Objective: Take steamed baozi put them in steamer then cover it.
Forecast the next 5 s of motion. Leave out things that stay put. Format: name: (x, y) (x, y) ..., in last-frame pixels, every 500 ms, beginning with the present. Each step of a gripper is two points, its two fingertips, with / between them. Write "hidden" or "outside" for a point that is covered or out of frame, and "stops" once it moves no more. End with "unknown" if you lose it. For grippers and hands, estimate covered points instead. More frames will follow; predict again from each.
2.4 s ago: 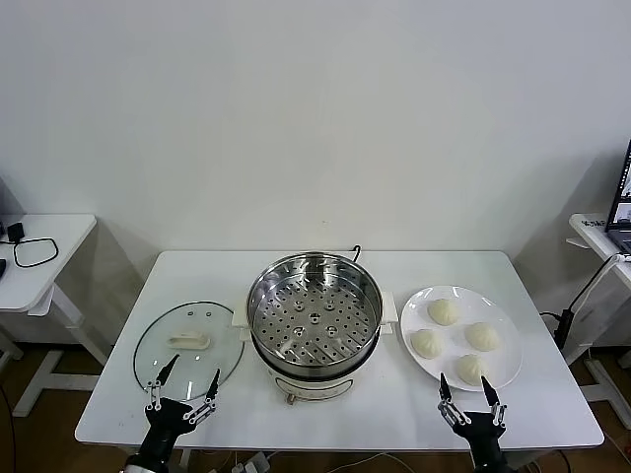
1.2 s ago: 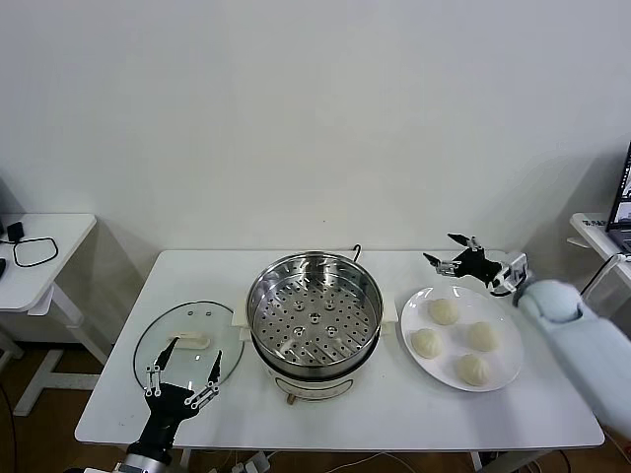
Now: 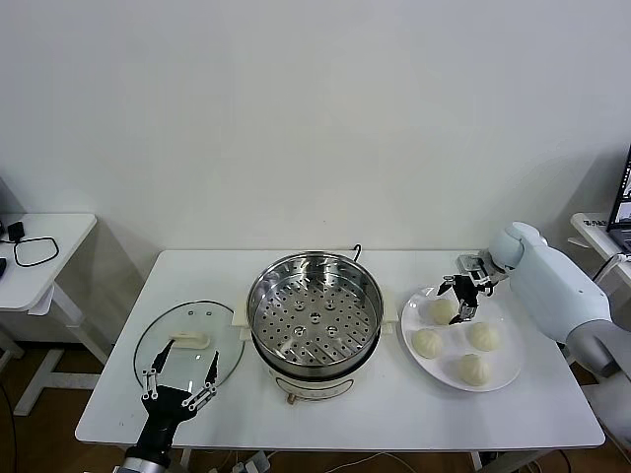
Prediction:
white baozi: (444, 311) (444, 305) (423, 277) (368, 250) (326, 271) (314, 288) (310, 291) stops
robot's left gripper: (170, 342)/(217, 354) (169, 340)/(215, 352) (171, 338)/(218, 350) (171, 338)/(217, 350) (167, 337)/(215, 348) (163, 337)/(211, 348) (162, 335)/(210, 346) (168, 332)/(216, 344) (169, 330)/(217, 341) (166, 332)/(214, 343) (159, 329)/(207, 340)
robot's right gripper: (445, 296)/(456, 325) (444, 302)/(454, 325) (426, 265)/(440, 286) (349, 240)/(374, 255) (314, 271)/(341, 279) (303, 287)/(333, 293) (302, 281)/(338, 290) (367, 241)/(397, 266) (434, 283)/(452, 316) (433, 320)/(447, 353) (425, 329)/(437, 361)

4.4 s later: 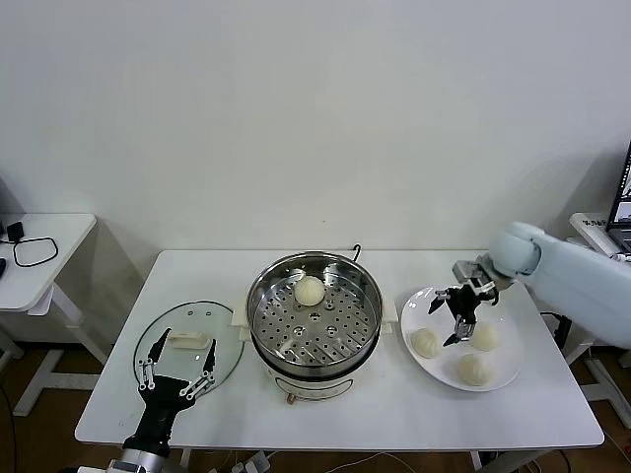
white baozi: (427, 343) (427, 343) (406, 317) (385, 292) (360, 275) (320, 293) (283, 312) (280, 319) stops
robot's left gripper: (166, 331)/(214, 342) (161, 331)/(209, 341) (160, 328)/(208, 338) (165, 324)/(213, 334) (171, 319)/(219, 330) (169, 317)/(217, 328) (164, 318)/(212, 328) (162, 321)/(210, 330) (165, 321)/(214, 331) (168, 325)/(216, 335) (169, 328)/(217, 337)
robot's right gripper: (435, 315)/(449, 348) (426, 328)/(438, 361) (423, 330)/(434, 357) (416, 285)/(429, 311) (347, 264)/(361, 291) (292, 287)/(306, 313) (282, 301)/(295, 328) (276, 300)/(290, 334) (328, 262)/(343, 297) (436, 285)/(454, 319) (465, 336)/(486, 369)

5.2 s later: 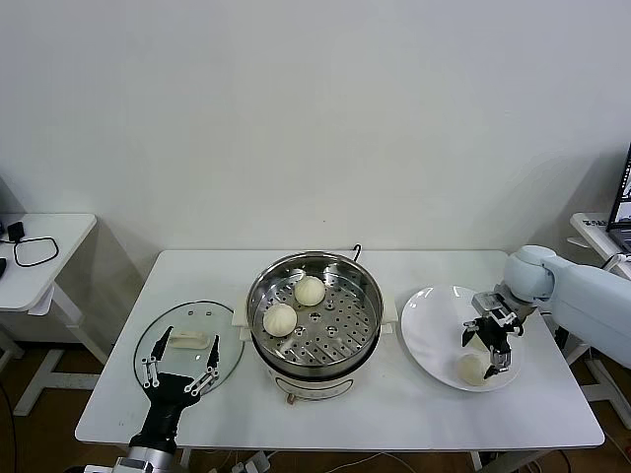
white baozi: (473, 370) (473, 368) (464, 356) (417, 306) (345, 300) (326, 325) (320, 339) (316, 347) stops
robot's right gripper: (469, 346)/(491, 379) (470, 353)/(490, 385) (467, 352)/(483, 376) (407, 281)/(428, 302) (327, 284)/(357, 295) (315, 325)/(345, 324) (309, 346)/(341, 340) (300, 345)/(339, 337) (323, 276)/(363, 284) (432, 250)/(456, 280) (481, 291)/(496, 323)

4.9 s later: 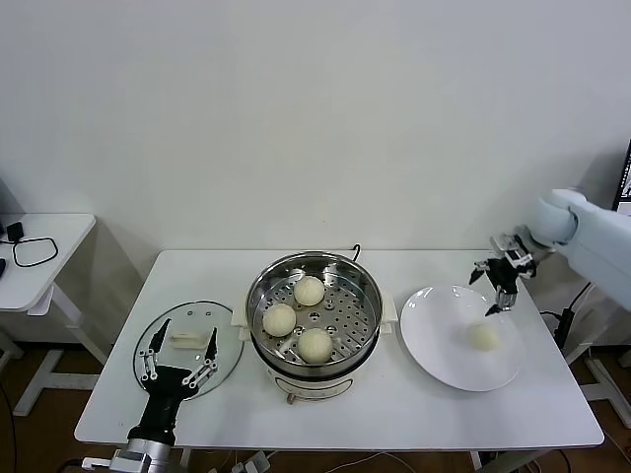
white baozi: (483, 336) (483, 336) (481, 336) (482, 316) (419, 274) (368, 289) (338, 300) (338, 305) (339, 310) stops
robot's left gripper: (166, 322)/(215, 330) (166, 322)/(214, 331) (166, 323)/(214, 332) (168, 320)/(216, 330) (172, 319)/(220, 329) (173, 318)/(221, 328) (170, 318)/(218, 328) (169, 318)/(217, 328) (169, 318)/(217, 328) (165, 310)/(213, 322) (157, 303)/(203, 318)
robot's right gripper: (477, 284)/(493, 316) (486, 313)/(497, 345) (484, 323)/(492, 350) (481, 307)/(490, 331) (412, 256)/(421, 281) (351, 272)/(363, 296) (339, 296)/(351, 318) (340, 297)/(355, 325) (340, 288)/(357, 320) (336, 210)/(335, 250) (427, 164)/(391, 187)

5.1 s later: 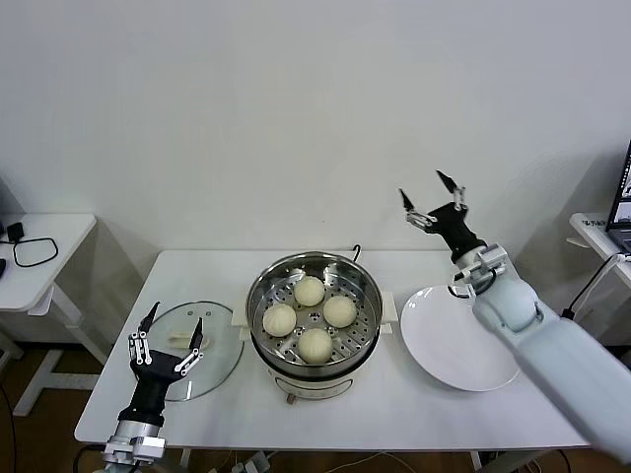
glass lid with white handle: (189, 350) (189, 350) (189, 350) (189, 350) (189, 350) (186, 347) (181, 343) (168, 312) (205, 280) (247, 277) (292, 292)
robot's left gripper: (156, 304)/(201, 320) (171, 324)/(195, 345) (182, 341)/(193, 361) (181, 327)/(191, 345) (182, 317)/(189, 336) (187, 309)/(194, 328) (189, 314)/(192, 322) (169, 283)/(171, 286) (182, 232)/(185, 236) (262, 238)/(264, 242) (301, 255)/(303, 259)
robot's right gripper: (445, 173)/(406, 191) (502, 248)/(461, 249) (527, 299)/(484, 294) (534, 311)/(491, 305) (533, 315)/(490, 308) (532, 316)/(490, 309) (530, 313)/(488, 306) (526, 311)/(484, 305) (523, 308)/(482, 301) (512, 304)/(472, 298) (513, 303)/(472, 298)

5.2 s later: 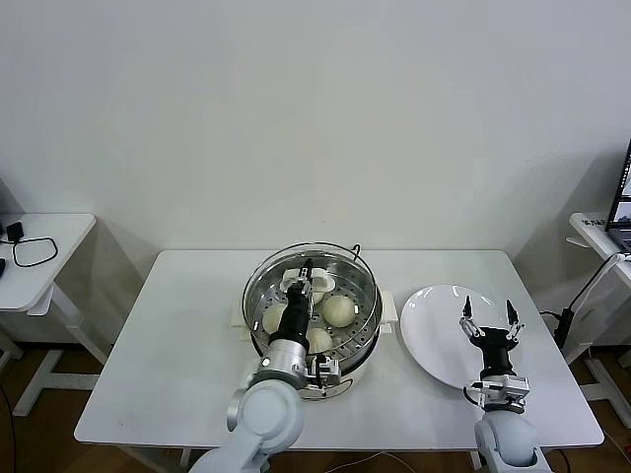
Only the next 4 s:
robot's left gripper: (309, 259)/(310, 263) (314, 264)/(315, 268) (320, 267)/(320, 271) (320, 271)/(320, 275) (320, 268)/(320, 280) (306, 267)/(310, 296) (249, 245)/(277, 275) (180, 252)/(221, 267) (150, 277)/(192, 286)
robot's right gripper: (513, 303)/(472, 299) (510, 302)/(470, 298) (510, 302)/(469, 298) (508, 302)/(467, 297) (505, 302)/(465, 298) (506, 302)/(466, 298) (499, 309)/(460, 306) (491, 314)/(452, 311) (483, 318)/(445, 316)

